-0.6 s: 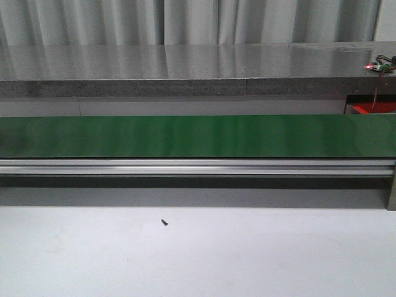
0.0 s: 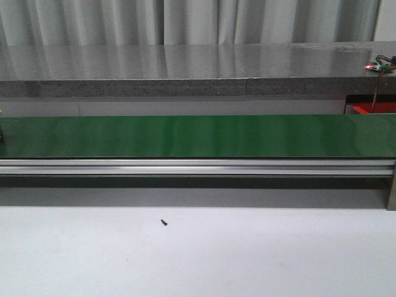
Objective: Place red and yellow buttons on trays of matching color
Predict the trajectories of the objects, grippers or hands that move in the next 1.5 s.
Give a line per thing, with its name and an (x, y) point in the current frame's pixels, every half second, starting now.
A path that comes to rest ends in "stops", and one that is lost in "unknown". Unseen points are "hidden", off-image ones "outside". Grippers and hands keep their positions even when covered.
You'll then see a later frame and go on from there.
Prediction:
yellow push button: (1, 127) (9, 118) (24, 117) (44, 117)

